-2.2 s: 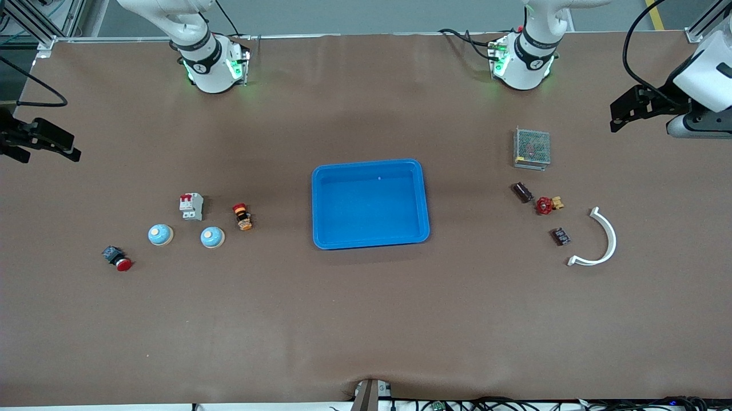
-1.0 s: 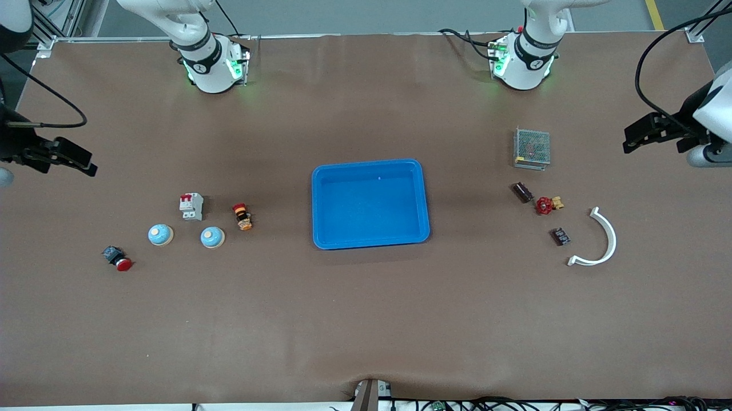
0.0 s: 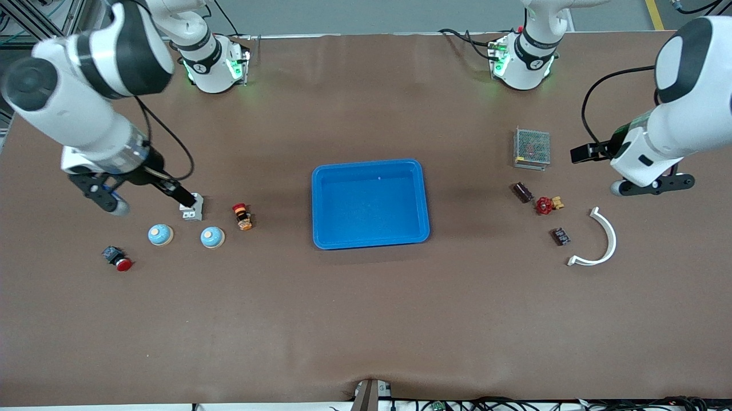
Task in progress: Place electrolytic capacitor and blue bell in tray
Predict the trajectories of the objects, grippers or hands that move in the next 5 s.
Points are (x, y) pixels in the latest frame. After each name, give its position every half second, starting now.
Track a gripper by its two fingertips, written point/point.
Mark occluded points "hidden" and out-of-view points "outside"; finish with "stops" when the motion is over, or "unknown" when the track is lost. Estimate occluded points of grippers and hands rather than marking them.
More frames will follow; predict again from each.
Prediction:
light blue bell: (212, 237) (212, 237) (212, 237) (212, 237) (212, 237) (212, 238) (212, 238) (211, 239) (206, 238) (225, 233) (278, 227)
dark brown cylindrical capacitor: (522, 192) (522, 192) (522, 192) (522, 192) (522, 192) (520, 192) (514, 196) (506, 198) (473, 195) (436, 184) (406, 183)
robot's left gripper: (575, 159)/(615, 154) (553, 170)/(587, 160) (533, 177)/(558, 165) (525, 188)/(542, 176) (519, 196)/(535, 184) (519, 197)/(528, 191) (513, 200)/(520, 196) (503, 204)/(510, 199) (471, 200)/(478, 195) (437, 189)/(444, 183) (403, 186)/(409, 180)
robot's right gripper: (165, 182)/(192, 203) (187, 206)/(217, 222) (178, 221)/(206, 231) (192, 231)/(219, 241) (192, 236)/(218, 245) (197, 240)/(223, 248) (198, 238)/(223, 248) (202, 228)/(228, 238) (201, 229)/(219, 237) (226, 222)/(239, 237) (284, 213)/(290, 231)

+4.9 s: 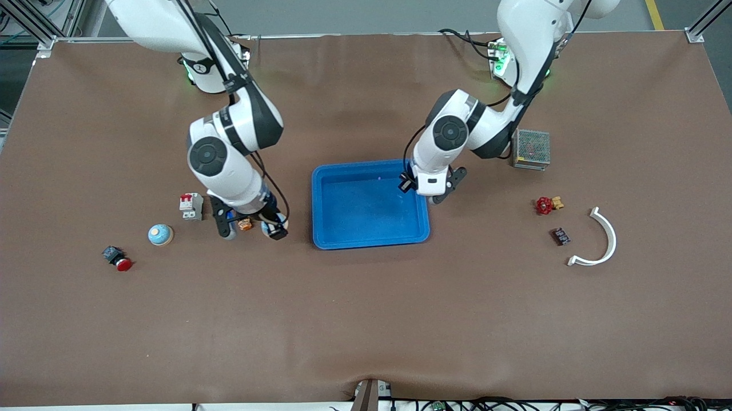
light blue bell: (271, 227) (304, 227) (316, 227) (328, 227) (335, 227) stops
robot's left gripper: (407, 186)/(413, 179) (400, 191)/(406, 185) (396, 200)/(409, 185) (403, 209)/(422, 186) (433, 216)/(455, 193) (481, 227)/(504, 205) (510, 236)/(533, 214) (511, 249)/(531, 227) (533, 253)/(555, 234) (557, 248)/(578, 234) (556, 242)/(574, 230)
robot's right gripper: (276, 214)/(283, 233) (312, 214)/(316, 233) (333, 215)/(336, 234) (339, 215)/(341, 234) (342, 214)/(345, 236) (326, 204)/(339, 231) (265, 227)/(294, 242) (190, 246)/(223, 255) (158, 240)/(189, 247) (123, 236)/(154, 239) (130, 237)/(160, 241)

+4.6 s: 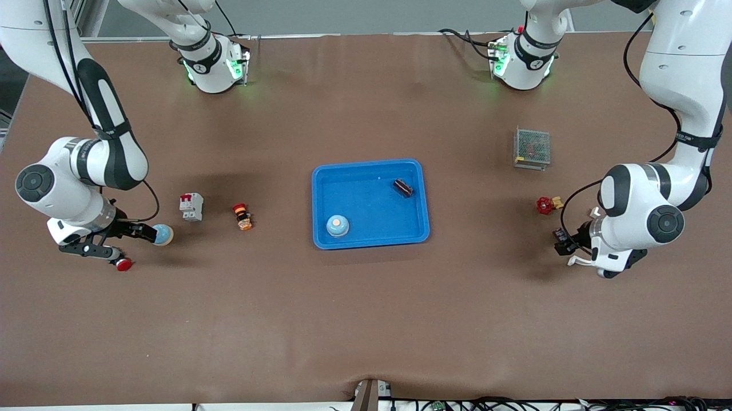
light blue bell: (160, 235) (160, 235) (160, 235) (160, 235) (160, 234) (173, 226) (216, 215) (268, 204) (310, 196) (332, 193) (338, 191)
short black capacitor: (560, 236) (560, 236) (560, 236) (559, 243) (544, 252) (516, 255) (496, 253) (477, 248) (465, 245) (461, 244) (447, 239)
robot's left gripper: (558, 247)/(579, 233) (556, 241)/(572, 230) (558, 237)/(566, 232) (559, 245)/(567, 239) (540, 255)/(548, 248) (511, 257)/(518, 248) (481, 252)/(488, 243) (466, 248)/(473, 239) (462, 246)/(468, 237) (458, 245)/(465, 236) (447, 240)/(453, 231)
robot's right gripper: (122, 236)/(152, 240) (134, 237)/(163, 240) (141, 233)/(170, 237) (144, 234)/(172, 238) (149, 235)/(169, 238) (161, 223)/(178, 231) (205, 214)/(217, 231) (263, 197)/(270, 217) (310, 184)/(316, 203) (328, 185)/(333, 203) (335, 180)/(340, 197)

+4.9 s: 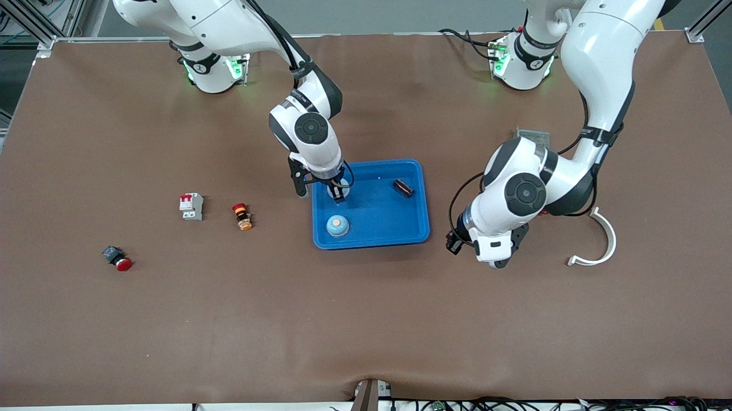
short black capacitor: (453, 241) (425, 234) (408, 227) (406, 222) (403, 218) stops
robot's left gripper: (450, 241)/(457, 232) (424, 234)/(429, 224) (403, 226)/(408, 216) (399, 214)/(404, 205) (397, 228)/(408, 205) (432, 247)/(452, 221) (482, 228)/(514, 207) (517, 211)/(555, 194) (556, 165)/(602, 154) (599, 125)/(648, 120) (615, 107)/(664, 105)
robot's right gripper: (334, 180)/(340, 197) (333, 185)/(338, 202) (327, 179)/(336, 205) (284, 193)/(307, 214) (211, 219)/(240, 235) (151, 232)/(184, 242) (124, 237)/(160, 243) (84, 231)/(126, 233) (3, 168)/(57, 171) outside/(50, 148) outside/(52, 136)

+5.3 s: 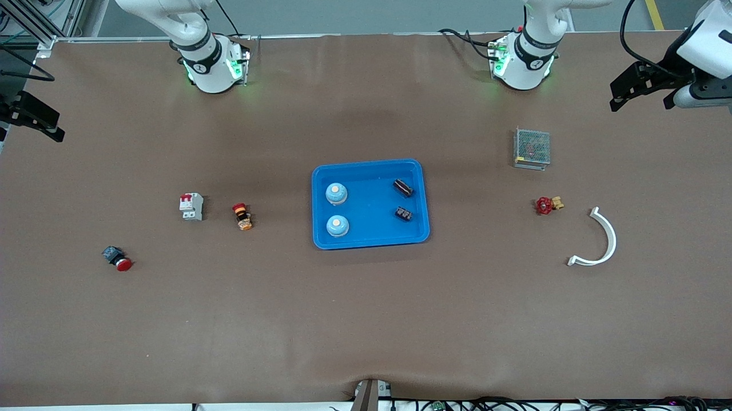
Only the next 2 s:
robot's left gripper: (613, 108)/(662, 106) (612, 117)/(660, 114) (614, 119)/(663, 116) (619, 120)/(669, 117) (619, 125)/(668, 123)
robot's right gripper: (7, 138)/(62, 138) (9, 144)/(63, 144) (6, 147)/(60, 147) (3, 148)/(57, 148) outside/(54, 150)

